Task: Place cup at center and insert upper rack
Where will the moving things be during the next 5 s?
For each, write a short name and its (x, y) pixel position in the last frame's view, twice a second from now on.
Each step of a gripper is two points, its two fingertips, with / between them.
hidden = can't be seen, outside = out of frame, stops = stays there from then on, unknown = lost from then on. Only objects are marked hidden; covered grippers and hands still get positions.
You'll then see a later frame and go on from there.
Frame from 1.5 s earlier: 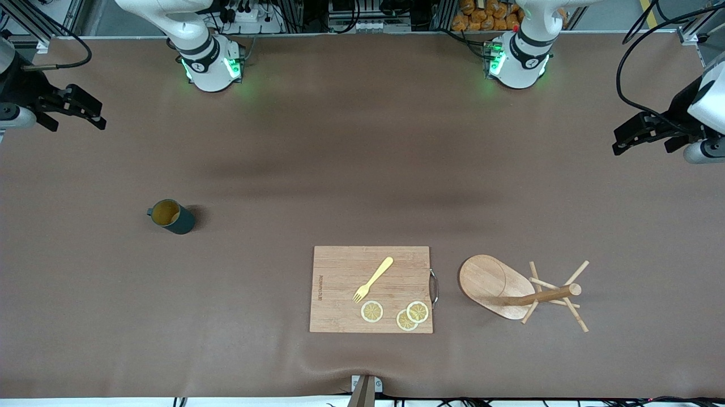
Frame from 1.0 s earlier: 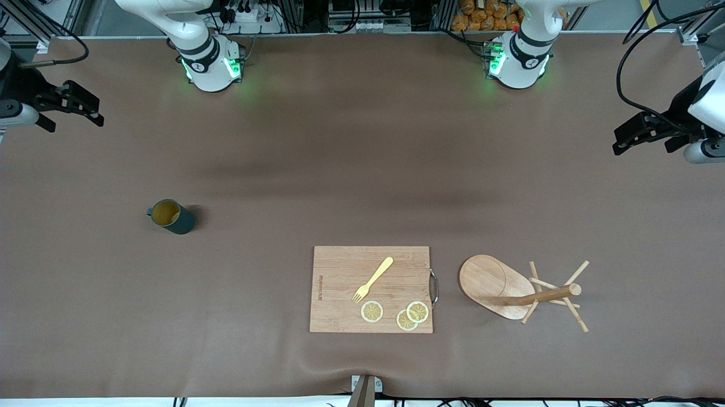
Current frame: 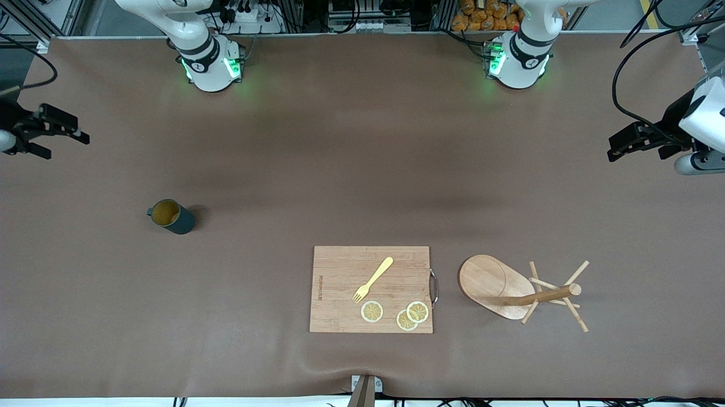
dark teal mug: (172, 216) (172, 216) (172, 216) (172, 216) (172, 216) (171, 216) (181, 212) (232, 186) (308, 155) (351, 144) (365, 151)
robot's left gripper: (611, 158)/(658, 156) (608, 160)/(655, 158) (592, 167)/(636, 166) stops
robot's right gripper: (52, 154)/(88, 142) (111, 190)/(142, 197) (142, 209)/(168, 222) (156, 212)/(181, 225) (166, 216)/(184, 226) (175, 221)/(177, 222) (183, 218)/(185, 219) (244, 191)/(245, 192) (327, 155)/(328, 156) (361, 148)/(362, 149) (371, 158)/(372, 159)

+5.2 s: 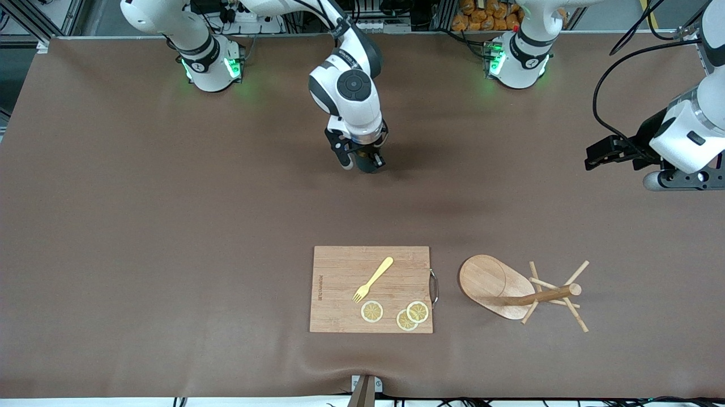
robot's left gripper: (587, 167)/(631, 166) (587, 167)/(631, 166) (586, 167)/(630, 167) (570, 167)/(613, 164) (534, 168)/(576, 159) (492, 172)/(530, 156) (432, 176)/(465, 155) (374, 174)/(405, 152) (338, 162)/(364, 140) (324, 149)/(345, 127) (323, 139)/(343, 120)
robot's right gripper: (373, 161)/(374, 162) (372, 162)/(374, 165) (369, 153)/(381, 173) (356, 150)/(375, 172) (297, 149)/(325, 169) (194, 148)/(229, 157) (81, 136)/(123, 136) (63, 116)/(108, 115) (58, 117)/(103, 118) (59, 123)/(104, 125) (62, 132)/(108, 134)

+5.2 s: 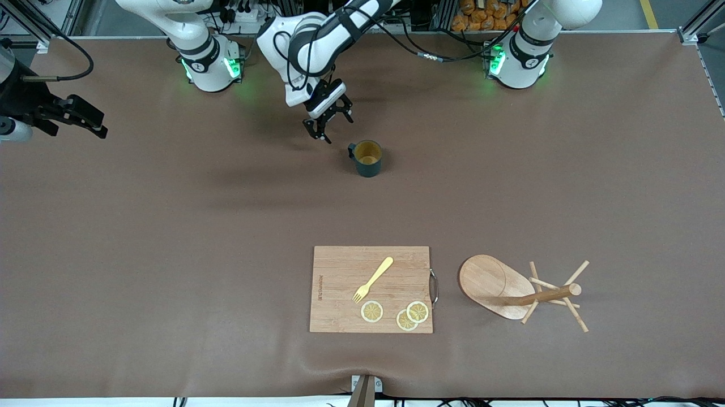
dark teal mug: (367, 158) (367, 158) (367, 159) (367, 160) (367, 161) (367, 160) (364, 159) (370, 170) (393, 188) (418, 207) (452, 228)
robot's left gripper: (329, 140)/(349, 121) (339, 153)/(356, 132) (344, 164)/(357, 148) (346, 164)/(355, 152) (346, 163)/(354, 153) (348, 162)/(353, 155) (344, 161)/(347, 157) (343, 176)/(345, 170) (373, 191)/(375, 183) (407, 215)/(408, 206) (454, 242)/(453, 232)

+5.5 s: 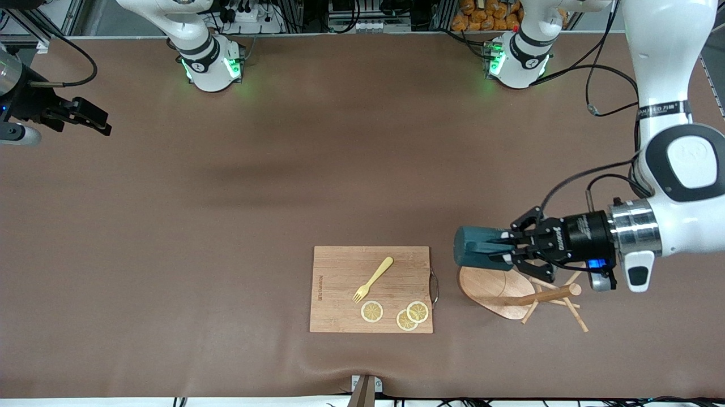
dark teal mug: (484, 248) (499, 263) (509, 270) (516, 275) (520, 275) (523, 275) (529, 277) (531, 278) stops
robot's left gripper: (488, 257)/(487, 247) (513, 278)/(510, 269) (525, 283)/(522, 274) (531, 284)/(529, 275) (537, 282)/(534, 274) (540, 282)/(537, 274) (546, 284)/(543, 275) (548, 284)/(545, 276) (550, 285)/(547, 277) (556, 295)/(545, 269) (591, 293)/(571, 254)

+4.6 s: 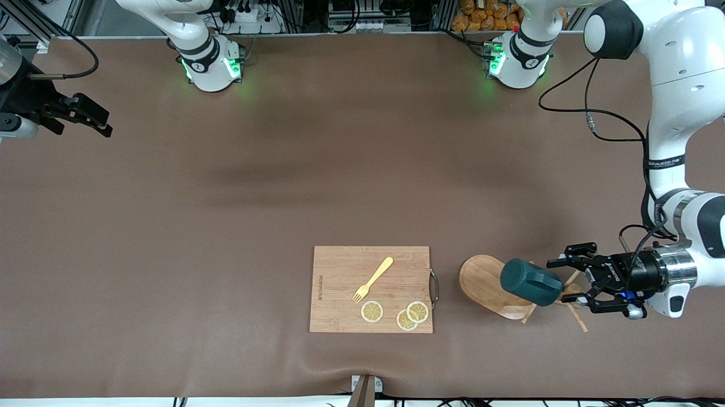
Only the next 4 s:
robot's left gripper: (563, 299)/(548, 266) (592, 286)/(574, 248) (568, 243)/(572, 213) (558, 201)/(587, 179) (569, 200)/(605, 183) (586, 195)/(627, 184) (590, 176)/(630, 165) (583, 142)/(627, 134) (599, 142)/(644, 133)

